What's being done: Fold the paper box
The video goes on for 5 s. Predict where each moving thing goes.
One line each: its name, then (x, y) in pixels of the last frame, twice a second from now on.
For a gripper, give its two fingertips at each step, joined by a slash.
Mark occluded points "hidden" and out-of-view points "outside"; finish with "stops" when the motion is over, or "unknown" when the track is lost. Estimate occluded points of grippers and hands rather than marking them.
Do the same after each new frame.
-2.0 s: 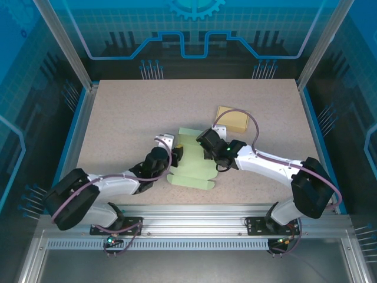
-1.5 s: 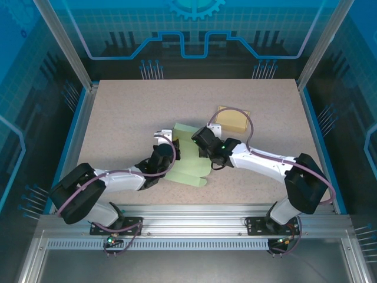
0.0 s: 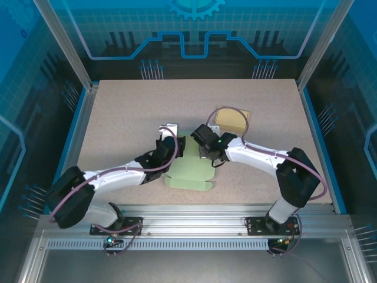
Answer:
light green paper box: (190, 160) (196, 166) (203, 160) (201, 156) (199, 152) (198, 151) (197, 151) (197, 151) (196, 151) (199, 148) (205, 144)
robot's left gripper: (171, 133)/(181, 134) (158, 135)/(175, 138) (149, 136)/(165, 136) (149, 136)/(165, 136) (151, 137)/(166, 136) (151, 137)/(166, 137) (153, 139)/(166, 138) (159, 148)/(166, 148) (166, 151)/(171, 151) (184, 164)/(189, 164) (189, 157)/(195, 158)
robot's right gripper: (209, 147)/(210, 147) (209, 150)/(211, 150) (209, 145)/(210, 144) (210, 140)/(211, 139) (208, 141)/(209, 140) (202, 142)/(207, 135) (193, 128)/(201, 120) (200, 115)/(219, 105) (230, 141)/(251, 139) (210, 131)/(228, 129) (242, 122)/(263, 123)

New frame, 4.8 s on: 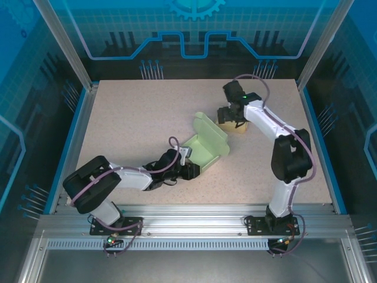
light green paper box: (205, 144) (205, 144) (205, 144) (205, 144) (205, 144) (205, 145) (206, 145) (208, 146) (213, 144) stops
robot's left gripper: (196, 166)/(201, 167) (166, 128)/(174, 128) (183, 114)/(189, 121) (193, 111)/(195, 123) (194, 115)/(194, 128) (199, 118)/(198, 129) (199, 123)/(199, 124) (195, 128)/(195, 129) stops
robot's right gripper: (224, 116)/(243, 116) (244, 139)/(266, 144) (248, 146)/(268, 154) (252, 147)/(269, 156) (250, 148)/(266, 157) (249, 147)/(265, 156) (248, 148)/(264, 156) (240, 146)/(258, 151) (231, 144)/(246, 142) (228, 137)/(241, 134) (230, 134)/(240, 131)

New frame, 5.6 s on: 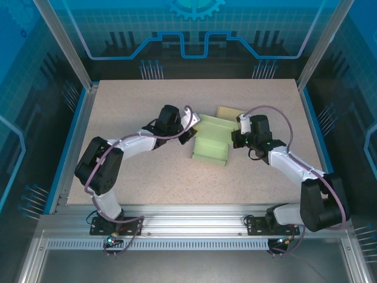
light green paper box: (213, 140) (210, 136) (207, 131) (205, 135) (204, 140) (202, 140) (201, 141) (200, 143) stops
robot's left gripper: (198, 127)/(198, 127) (196, 123)/(197, 123) (192, 122)/(194, 122) (190, 127)/(192, 127) (189, 133)/(191, 133) (189, 136)/(190, 136) (188, 136)/(190, 136) (186, 142)/(194, 143) (176, 141)/(195, 146) (162, 141)/(182, 144) (160, 125)/(181, 127)
robot's right gripper: (233, 132)/(234, 132) (230, 127)/(231, 127) (224, 121)/(225, 121) (221, 124)/(222, 124) (220, 131)/(220, 131) (219, 132)/(219, 132) (217, 130)/(217, 130) (217, 143)/(218, 143) (218, 146)/(219, 146) (212, 148)/(223, 148) (217, 140)/(238, 142)

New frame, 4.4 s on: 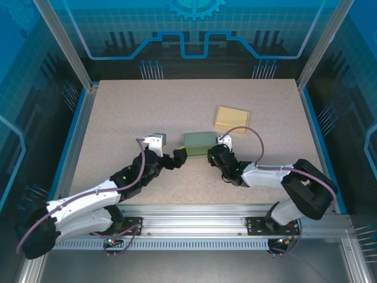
robot's left gripper: (164, 142)/(184, 145) (159, 127)/(180, 128) (171, 125)/(191, 128) (172, 134)/(191, 137) (173, 146)/(187, 147) (176, 147)/(184, 146) (177, 146)/(180, 146) (177, 145)/(178, 144) (176, 146)/(179, 145) (170, 138)/(181, 138) (182, 143)/(195, 161)
robot's right gripper: (213, 148)/(223, 149) (214, 145)/(235, 146) (217, 125)/(239, 127) (212, 140)/(230, 141) (212, 147)/(228, 148) (210, 148)/(229, 150) (207, 146)/(223, 152) (199, 143)/(211, 149) (197, 139)/(204, 142) (202, 138)/(207, 142) (205, 137)/(209, 142)

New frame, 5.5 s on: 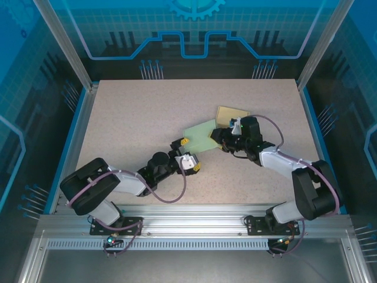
light green paper box: (201, 137) (202, 137) (203, 137) (205, 142) (206, 154) (204, 161) stops
robot's left gripper: (189, 140)/(199, 159) (192, 137)/(198, 149) (194, 141)/(196, 146) (192, 145)/(194, 151) (192, 155)/(193, 162) (194, 155)/(195, 165) (193, 150)/(195, 163) (195, 149)/(196, 167) (195, 148)/(197, 167) stops
robot's right gripper: (210, 134)/(213, 139) (212, 135)/(216, 141) (212, 134)/(216, 140) (221, 132)/(232, 144) (238, 134)/(256, 142) (235, 142)/(249, 145) (224, 149)/(236, 148) (218, 143)/(229, 140) (217, 144)/(227, 141) stops

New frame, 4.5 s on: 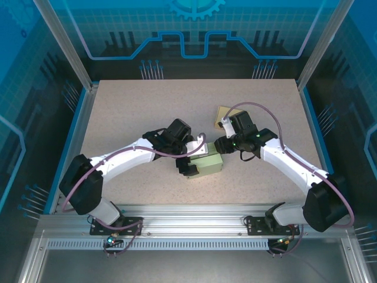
light green paper box: (204, 161) (204, 161) (206, 163) (204, 163) (203, 161) (202, 156) (202, 154) (203, 153) (205, 152) (202, 152) (202, 151)
robot's left gripper: (197, 146)/(199, 168) (197, 147)/(199, 168) (197, 148)/(199, 170) (195, 150)/(197, 166) (196, 147)/(198, 161) (196, 140)/(200, 155) (196, 139)/(201, 154) (192, 136)/(200, 152) (175, 142)/(182, 151) (176, 143)/(181, 150) (180, 141)/(182, 143)
robot's right gripper: (218, 143)/(226, 140) (217, 143)/(225, 140) (218, 143)/(222, 141) (220, 145)/(220, 145) (221, 144)/(221, 144) (221, 145)/(222, 145) (221, 145)/(221, 145) (221, 149)/(221, 149) stops

